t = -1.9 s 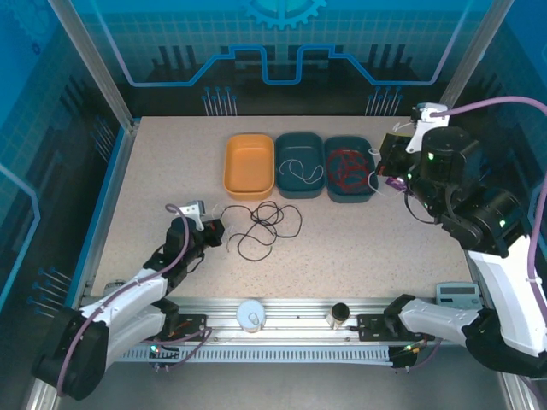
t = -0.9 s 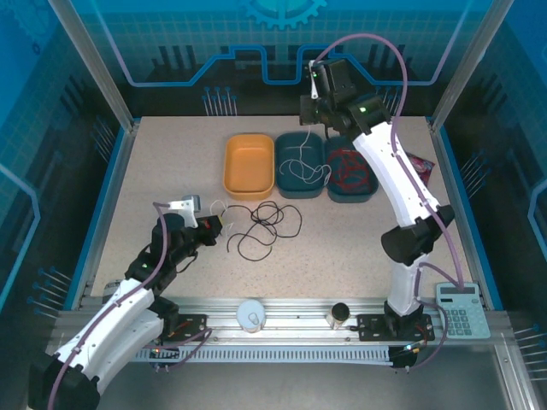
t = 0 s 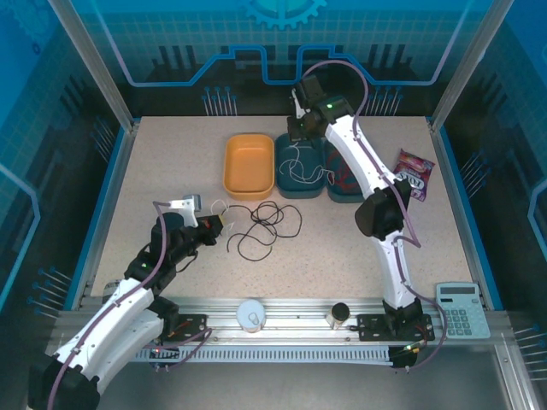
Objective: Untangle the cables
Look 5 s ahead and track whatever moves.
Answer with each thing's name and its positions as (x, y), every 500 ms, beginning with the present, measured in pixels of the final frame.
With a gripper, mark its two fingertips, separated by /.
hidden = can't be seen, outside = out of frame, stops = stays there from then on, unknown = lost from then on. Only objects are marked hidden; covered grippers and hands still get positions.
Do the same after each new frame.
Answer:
white cable: (309, 167) (315, 160) (301, 164) (289, 168) (286, 174) (293, 173) (297, 173) stops
robot's right gripper: (296, 134)/(297, 134) (312, 109)/(313, 109) (312, 106)/(313, 106) (301, 135)/(302, 135) (301, 159)/(302, 159) (300, 161)/(311, 158) (278, 164)/(290, 159) (267, 174)/(285, 171) (270, 172)/(285, 170) (278, 171)/(287, 170) (290, 175)/(295, 174)

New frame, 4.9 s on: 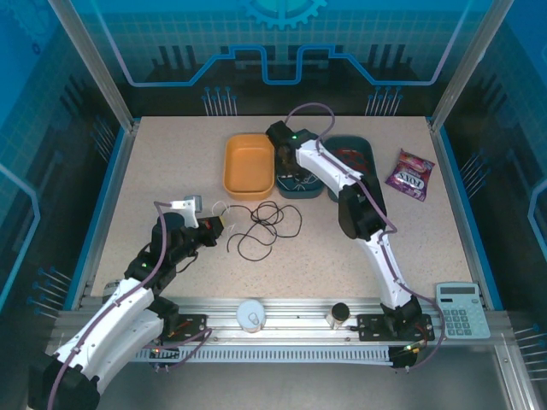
white cable: (222, 219) (224, 214) (225, 209) (223, 204) (228, 200) (243, 194) (260, 187) (279, 177) (307, 163) (303, 155) (293, 152)
robot's left gripper: (222, 218)/(222, 218) (222, 211)/(222, 211) (223, 207)/(224, 207) (222, 200)/(222, 200) (222, 200)/(222, 200) (218, 213)/(219, 213) (217, 214)/(217, 214) (253, 185)/(253, 185) (268, 159)/(285, 154) (253, 166)/(273, 161) (219, 185)/(243, 180)
robot's right gripper: (289, 175)/(295, 175) (290, 164)/(301, 164) (254, 203)/(267, 200) (223, 235)/(236, 232) (234, 222)/(234, 222) (267, 190)/(268, 190) (310, 184)/(311, 184) (316, 166)/(316, 166) (314, 130)/(315, 130) (313, 120)/(314, 120) (307, 114)/(307, 114)

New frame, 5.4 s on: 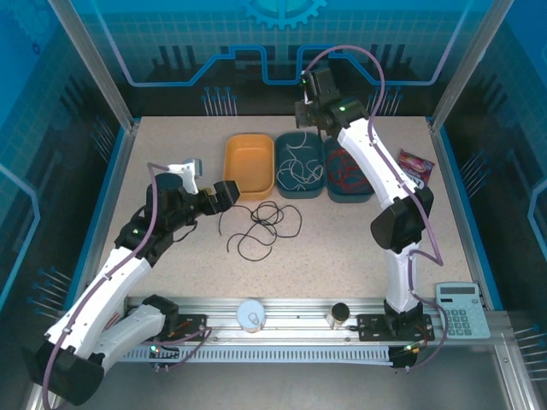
white cable: (295, 153) (298, 160) (300, 167) (301, 173) (297, 174) stops
black cable: (247, 218) (247, 218) (247, 218) (247, 218) (247, 218) (247, 218) (247, 218) (247, 217) (248, 216) (250, 210) (252, 199)
robot's left gripper: (211, 190)/(236, 185) (206, 197)/(232, 192) (205, 201)/(231, 195) (205, 207)/(231, 200) (205, 208)/(231, 200) (207, 212)/(232, 204) (215, 222)/(238, 214) (215, 223)/(230, 218) (227, 218)/(227, 217) (229, 205)/(229, 205) (235, 193)/(235, 193)
robot's right gripper: (307, 111)/(307, 111) (307, 120)/(308, 120) (306, 149)/(306, 149) (302, 165)/(304, 165) (290, 171)/(305, 168) (286, 169)/(316, 165) (289, 198)/(321, 196) (302, 201)/(335, 204) (310, 199)/(343, 204) (305, 201)/(338, 206) (307, 200)/(339, 206)

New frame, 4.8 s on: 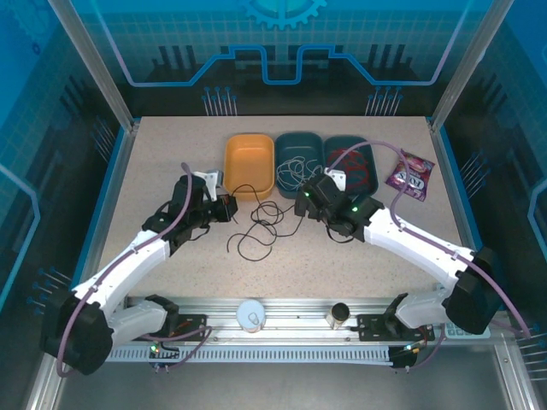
black cable: (253, 206) (250, 189) (240, 164) (236, 159) (236, 161) (235, 163) (225, 160) (213, 158) (232, 153) (252, 148) (256, 154)
black cable: (263, 235) (255, 237) (250, 227) (250, 227) (250, 227) (250, 227) (252, 230) (258, 233) (263, 231) (267, 229) (270, 228)
robot's left gripper: (236, 202)/(236, 202) (232, 175)/(232, 175) (228, 149)/(228, 149) (219, 145)/(219, 145) (219, 148)/(219, 148) (216, 152)/(216, 152) (202, 147)/(202, 147) (197, 138)/(197, 138) (225, 113)/(225, 113) (235, 120)/(236, 120) (232, 130)/(233, 130)
robot's right gripper: (305, 201)/(337, 206) (314, 199)/(346, 205) (322, 198)/(354, 206) (287, 206)/(311, 205) (252, 224)/(267, 221) (249, 217)/(258, 215) (264, 226)/(266, 226) (271, 225)/(271, 225) (280, 222)/(281, 222) (286, 224)/(286, 224) (289, 222)/(290, 222)

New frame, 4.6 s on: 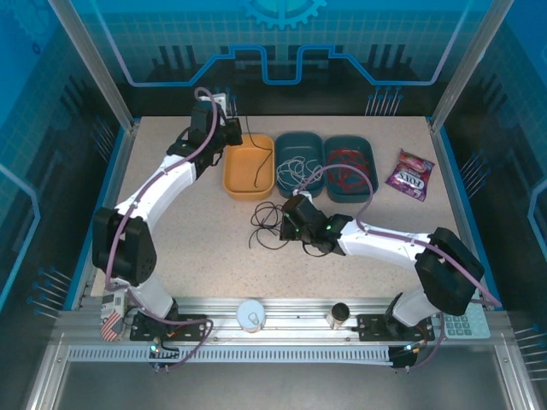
black cable: (256, 147) (256, 156) (257, 163) stops
black cable: (268, 228) (270, 228) (271, 227) (272, 225) (273, 224) (273, 219) (274, 211) (275, 204) (274, 204) (273, 203) (269, 197)
robot's left gripper: (235, 124)/(236, 124) (233, 132)/(234, 132) (239, 154)/(239, 154) (242, 163)/(251, 163) (238, 162)/(260, 160) (231, 159)/(261, 157) (233, 190)/(259, 188) (246, 201)/(263, 203) (259, 205)/(268, 206) (262, 206)/(267, 206) (264, 207)/(264, 207)
robot's right gripper: (287, 224)/(287, 224) (290, 223)/(290, 223) (291, 224)/(292, 224) (292, 222)/(292, 222) (292, 221)/(293, 221) (292, 220)/(294, 220) (291, 203)/(293, 203) (296, 193)/(297, 192) (293, 192)/(294, 192) (287, 194)/(289, 194) (287, 195)/(298, 192)

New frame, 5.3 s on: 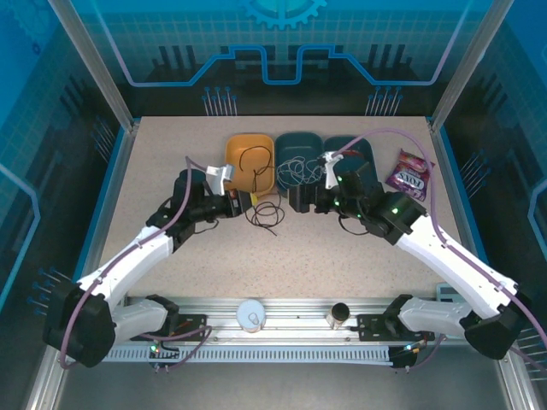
black cable: (263, 191) (255, 175) (256, 162) (251, 159) (251, 162) (250, 164) (248, 163) stops
robot's left gripper: (255, 199)/(255, 199) (248, 179)/(248, 179) (248, 169)/(248, 169) (243, 161)/(243, 161) (244, 164)/(248, 164) (234, 163)/(244, 163) (227, 155)/(250, 155) (220, 182)/(250, 181) (235, 212)/(259, 215) (246, 216)/(261, 217) (247, 222)/(253, 222)
robot's right gripper: (293, 193)/(320, 188) (309, 193)/(340, 191) (308, 193)/(340, 192) (302, 195)/(334, 193) (301, 195)/(332, 194) (301, 194)/(332, 193) (305, 193)/(336, 194) (307, 197)/(339, 199) (313, 201)/(344, 205) (303, 211)/(329, 215) (278, 226)/(292, 227)

